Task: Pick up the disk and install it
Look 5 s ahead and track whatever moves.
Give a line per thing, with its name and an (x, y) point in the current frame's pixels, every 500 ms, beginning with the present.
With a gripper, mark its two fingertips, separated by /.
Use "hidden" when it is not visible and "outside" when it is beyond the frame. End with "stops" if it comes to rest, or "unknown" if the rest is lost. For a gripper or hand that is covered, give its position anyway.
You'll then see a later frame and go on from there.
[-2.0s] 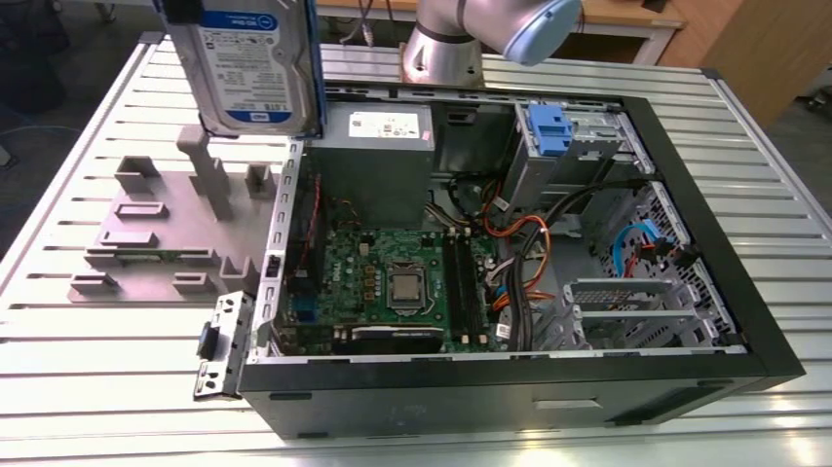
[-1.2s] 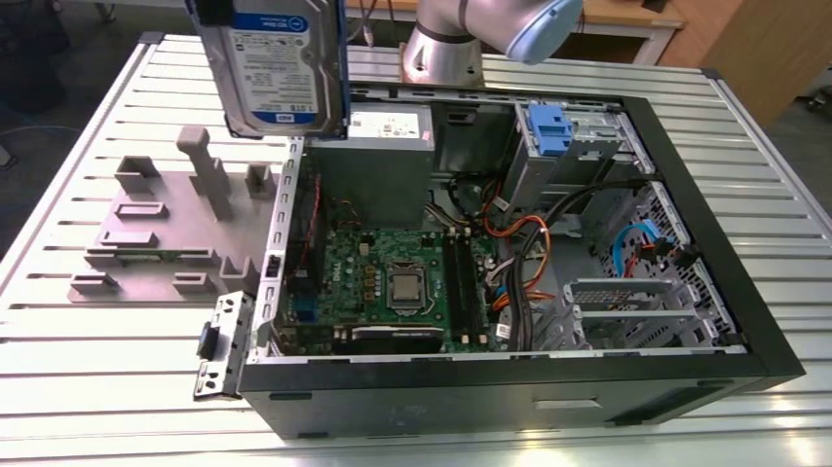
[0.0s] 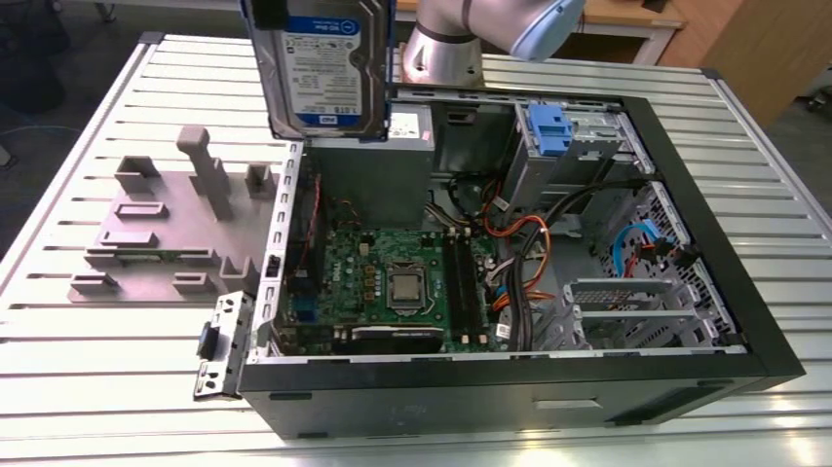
hard disk in blue caddy: (324, 57) (334, 60) (346, 62) (359, 64) (372, 67) (386, 69) (403, 72) (415, 74) (424, 77) (438, 78) (452, 79)
black Robotiq gripper: (269, 26)/(273, 13) (281, 29)/(285, 15) (294, 32)/(298, 18) (309, 36)/(312, 21) (324, 39)/(326, 25) (339, 42)/(341, 27) (357, 44)/(357, 30) (370, 47)/(370, 33) (380, 49)/(380, 35) (396, 51)/(395, 37) (412, 52)/(411, 38)

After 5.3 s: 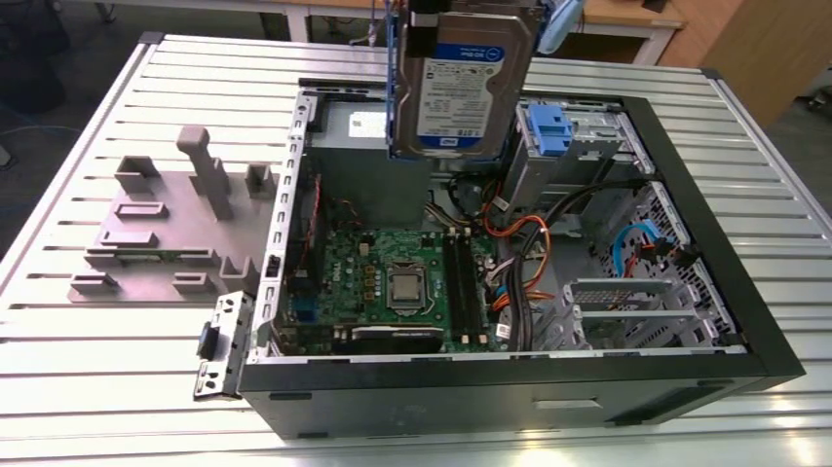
hard disk in blue caddy: (460, 79) (473, 82) (484, 84) (494, 87) (497, 91) (501, 95) (505, 96) (508, 96) (509, 98) stops
black Robotiq gripper: (421, 53)/(420, 39) (435, 56)/(434, 42) (447, 60)/(445, 45) (456, 64)/(455, 49) (459, 69)/(458, 54) (464, 72)/(462, 57) (467, 73)/(466, 58) (471, 73)/(469, 58) (472, 75)/(470, 61) stops

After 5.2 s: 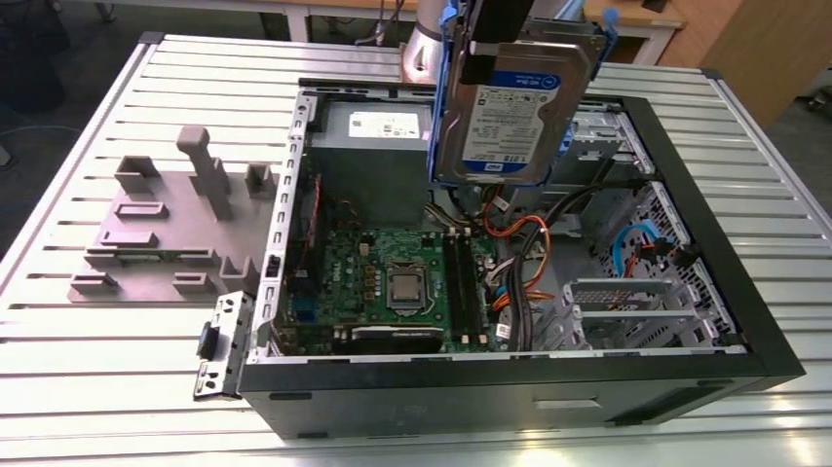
hard disk in blue caddy: (512, 102) (514, 109) (516, 113) (517, 116) (517, 118) (518, 118) (519, 119) (523, 122) (528, 126) (534, 132) (541, 139)
black Robotiq gripper: (476, 80)/(473, 66) (477, 87)/(475, 72) (479, 92)/(477, 77) (480, 95)/(478, 80) (481, 97)/(478, 82) (481, 98)/(478, 82) (481, 99)/(478, 83) (485, 101)/(482, 85) (490, 105)/(487, 90) (497, 113)/(493, 97) (503, 120)/(499, 104)

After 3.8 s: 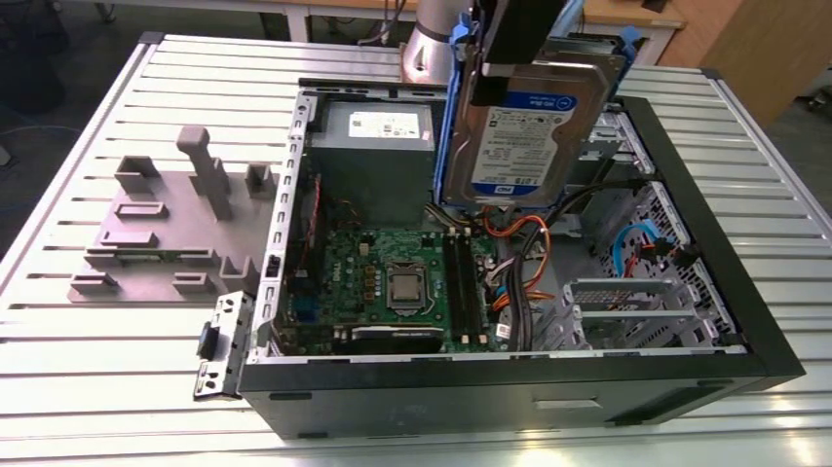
hard disk in blue caddy: (525, 123) (532, 130) (538, 136) (545, 143) (549, 150) (560, 154) (570, 157) (580, 160) (585, 164) (592, 171) (598, 182)
black Robotiq gripper: (487, 102)/(485, 87) (494, 110)/(491, 94) (501, 117)/(497, 101) (507, 125)/(503, 108) (510, 134)/(506, 117) (522, 137)/(518, 120) (534, 141)/(530, 124) (545, 143)/(539, 126) (549, 149)/(544, 131) (555, 157)/(550, 139) (562, 169)/(556, 151)

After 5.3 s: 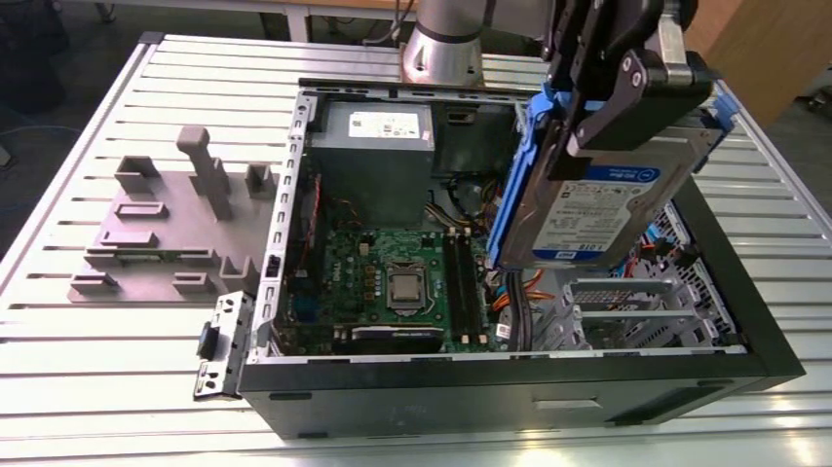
hard disk in blue caddy: (602, 189) (611, 194) (620, 198) (628, 203) (637, 207) (647, 211) (656, 215) (664, 217) (672, 219) (679, 222) (682, 225)
black Robotiq gripper: (566, 176)/(560, 158) (576, 182)/(570, 163) (586, 187)/(580, 168) (597, 192)/(590, 173) (607, 198)/(601, 178) (618, 202)/(611, 183) (628, 206)/(621, 187) (637, 209)/(629, 189) (647, 211)/(639, 192) (654, 214)/(647, 195) (659, 218)/(651, 198)

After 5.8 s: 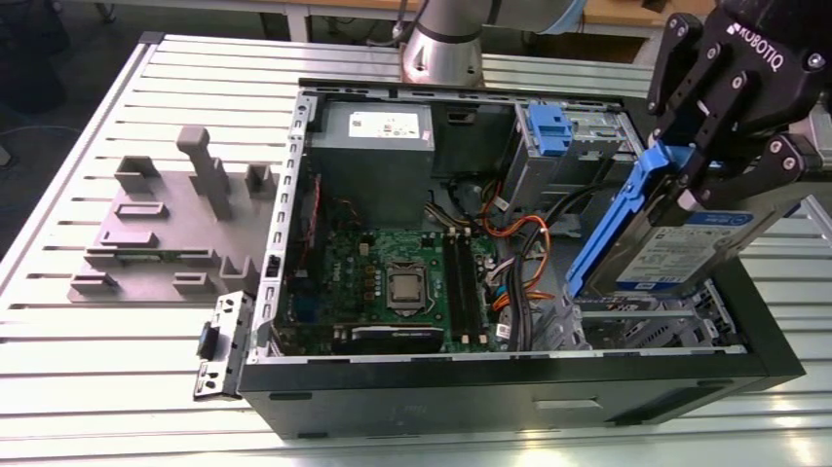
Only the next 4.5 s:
hard disk in blue caddy: (688, 230) (689, 232) (691, 235) (692, 237) (688, 239) (685, 241) (684, 243) (682, 245) stops
black Robotiq gripper: (666, 223)/(658, 204) (668, 227)/(660, 207) (671, 230)/(663, 210) (673, 232)/(666, 213) (671, 234)/(663, 215) (668, 236)/(660, 217) (667, 238)/(659, 219) (666, 241)/(658, 221) stops

